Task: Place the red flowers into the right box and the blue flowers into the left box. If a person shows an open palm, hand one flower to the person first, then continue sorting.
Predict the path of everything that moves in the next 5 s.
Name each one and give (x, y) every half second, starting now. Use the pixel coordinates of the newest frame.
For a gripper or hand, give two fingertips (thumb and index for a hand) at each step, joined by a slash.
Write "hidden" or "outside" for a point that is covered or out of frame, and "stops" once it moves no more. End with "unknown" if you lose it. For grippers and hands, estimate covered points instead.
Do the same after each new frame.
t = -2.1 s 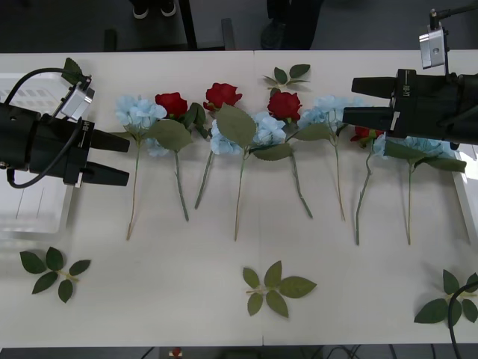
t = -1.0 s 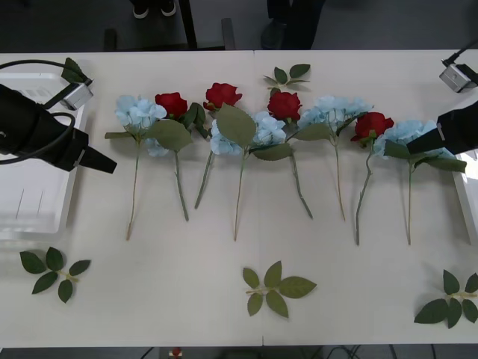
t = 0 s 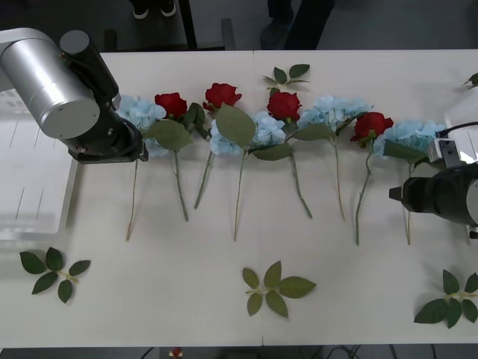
blue hydrangea flower: (413, 163) (413, 163) (413, 163) (413, 162) (416, 145) (414, 99) (382, 28) (329, 10) (323, 7) (326, 6) hidden
human hand: outside outside outside outside (237, 45)/(268, 85) (234, 46)/(268, 82) (243, 42)/(274, 69) (267, 51)/(287, 57) outside outside outside
robot's left gripper: (144, 157)/(99, 159) (151, 159)/(109, 161) (144, 172)/(104, 172) (157, 175)/(118, 176) (146, 176)/(132, 176) (139, 176)/(139, 176) stops
robot's right gripper: (394, 192)/(434, 194) (396, 178)/(436, 180) (400, 179)/(421, 179) (410, 184)/(410, 184) (417, 168)/(417, 168) (407, 123)/(407, 123) (381, 21)/(381, 21) outside outside outside outside

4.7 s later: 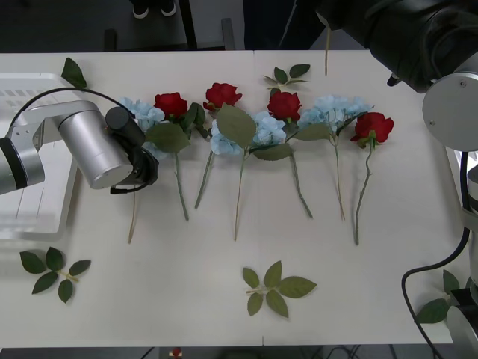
blue hydrangea flower: (139, 151) (139, 151) (139, 151) (141, 153) (91, 134) (6, 101) (4, 104) (12, 132) (16, 137) stops
red rose: (369, 160) (369, 160) (369, 160) (369, 160) (370, 160) (370, 160) (393, 146) hidden hidden hidden hidden
robot's left gripper: (140, 175)/(139, 175) (140, 175)/(140, 175) (140, 175)/(140, 175) (143, 176)/(143, 176) (105, 158)/(104, 158) outside outside outside (14, 146)/outside (51, 130)/(7, 146) (147, 126)/(108, 140)
robot's right gripper: outside (317, 12)/(372, 5) (383, 140)/(425, 144) (371, 169)/(409, 176) (360, 150)/(399, 156) (366, 161)/(381, 162) (385, 149)/(386, 149) outside outside outside outside

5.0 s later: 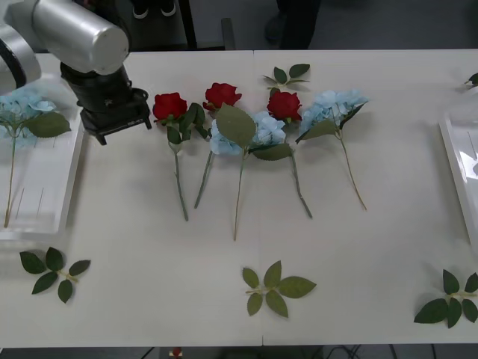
blue hydrangea flower: (337, 132) (337, 132) (337, 132) (337, 132) (337, 132) (340, 124) (347, 106) (353, 90) (372, 55) (381, 25) (350, 19)
red rose: (175, 141) (175, 141) (175, 141) (175, 141) (174, 140) (173, 140) (160, 139) (139, 139) (137, 137) stops
robot's left gripper: (147, 126)/(108, 140) (186, 140)/(148, 149) (181, 160)/(146, 168) (196, 158)/(162, 167) (187, 158)/(172, 162) (179, 158)/(178, 158) (163, 157)/(162, 157) (140, 153)/(139, 153) stops
robot's right gripper: outside (413, 132)/(444, 133) (332, 146)/(360, 138) (329, 148)/(357, 137) (339, 151)/(351, 147) (344, 149)/(344, 149) (351, 120)/(351, 120) (352, 117)/(352, 117) (385, 56)/(386, 56) outside outside

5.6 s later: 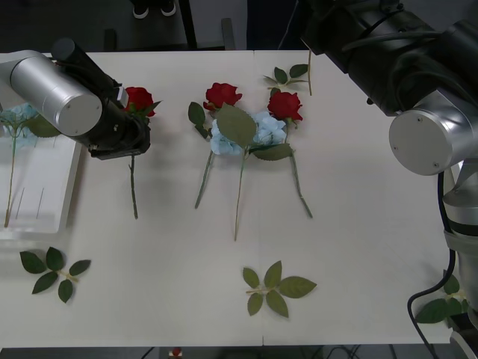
red rose: (136, 135) (136, 135) (136, 135) (136, 135) (136, 135) (158, 117) (181, 84) (213, 61) (244, 54) (250, 53) (250, 52)
robot's left gripper: (138, 151)/(137, 151) (138, 151)/(137, 151) (138, 151)/(137, 151) (138, 151)/(137, 151) (138, 151)/(138, 151) (159, 134)/(158, 134) (183, 109)/(183, 109) (220, 79)/(220, 79) (256, 72)/(256, 72) (261, 70)/(261, 70) (261, 70)/(261, 70)
robot's right gripper: outside outside outside (361, 59)/(407, 56) (364, 149)/(402, 154) (316, 151)/(352, 152) (294, 125)/(330, 126) (311, 111)/(342, 120) (335, 109)/(350, 113) (346, 128)/(339, 128) (275, 115)/(278, 113)

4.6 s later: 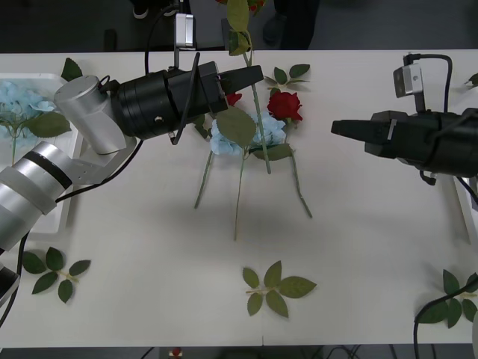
red rose: (250, 52) (250, 52) (250, 52) (249, 52) (269, 45) (352, 39) (440, 49) (401, 32) (364, 12) (364, 7) hidden
human hand: outside outside outside outside outside outside (235, 8)/(270, 56) (226, 18)/(259, 64) (223, 30)/(254, 72) (238, 34)/(261, 63) (258, 26)/(273, 42)
robot's left gripper: (261, 70)/(261, 70) (261, 70)/(261, 70) (261, 70)/(261, 70) (261, 70)/(261, 70) (263, 70)/(259, 70) (264, 71)/(259, 72) (220, 118)/(208, 113) (192, 137)/(176, 130) stops
robot's right gripper: (337, 124)/(331, 125) (262, 112)/(266, 110) (231, 127)/(237, 125) (234, 123)/(234, 123) (239, 117)/(239, 117) (346, 102)/(346, 102) (436, 116)/(436, 116) (395, 99)/(396, 99) (319, 32)/(320, 32) outside outside

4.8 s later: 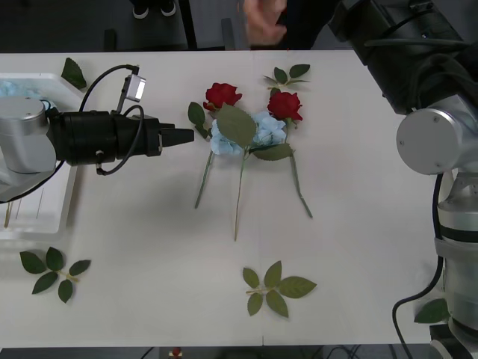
red rose: (291, 141) (291, 141) (291, 141) (291, 141) (291, 141) (291, 141) (291, 141) (294, 140) (300, 139) (316, 121) (416, 104)
robot's left gripper: (192, 134)/(176, 129) (192, 133)/(176, 128) (192, 133)/(176, 128) (192, 133)/(176, 128) (192, 133)/(176, 128) (191, 137)/(174, 129) (179, 143)/(151, 143) (170, 133)/(131, 147) (212, 145)/(175, 157) (222, 159)/(186, 169) (230, 134)/(195, 146)
robot's right gripper: outside outside outside outside (376, 134)/(419, 128) (347, 150)/(383, 148) (302, 136)/(336, 131) (282, 147)/(315, 138) (297, 142)/(305, 139) (308, 126)/(309, 126) (412, 75)/(413, 75)

